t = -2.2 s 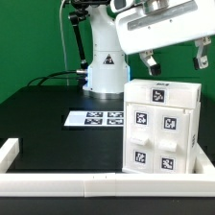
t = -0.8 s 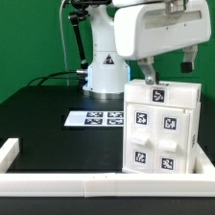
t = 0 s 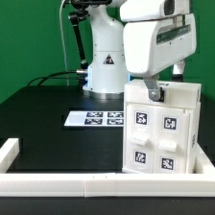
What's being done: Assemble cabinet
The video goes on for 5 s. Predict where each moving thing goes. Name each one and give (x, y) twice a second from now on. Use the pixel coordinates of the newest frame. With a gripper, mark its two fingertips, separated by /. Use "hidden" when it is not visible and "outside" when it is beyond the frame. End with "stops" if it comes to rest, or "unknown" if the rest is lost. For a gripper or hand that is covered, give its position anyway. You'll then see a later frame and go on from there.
white cabinet top: (163, 93) (164, 94) (165, 94) (165, 94) (161, 94) (166, 94) (171, 93) (175, 93) stops
white cabinet body with doors: (161, 137) (161, 137) (161, 136) (161, 136) (161, 136) (166, 137) (172, 137) (175, 138) stops
gripper: (157, 98)/(176, 86) (158, 97)/(173, 88) (151, 96)/(178, 89) (148, 95)/(180, 91) (147, 94)/(179, 92) (153, 92)/(179, 93) (160, 91)/(180, 93) (159, 78)/(187, 79) (157, 75)/(192, 75) (154, 77)/(203, 73) (152, 80)/(197, 73)

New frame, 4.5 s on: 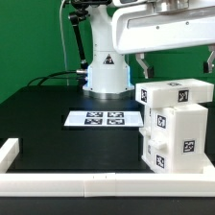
white cabinet body with doors: (175, 138) (175, 138) (175, 138) (175, 138) (175, 138) (175, 138) (174, 138) (168, 139) (166, 139) (168, 139) (168, 139)
gripper: (154, 77)/(203, 73) (152, 80)/(197, 73) (160, 83)/(187, 73) (168, 84)/(177, 74) (180, 85)/(169, 77) (180, 93)/(159, 84) (175, 96)/(160, 87) (165, 95)/(161, 88) (161, 94)/(174, 87) (160, 92)/(182, 87) (158, 90)/(188, 88)

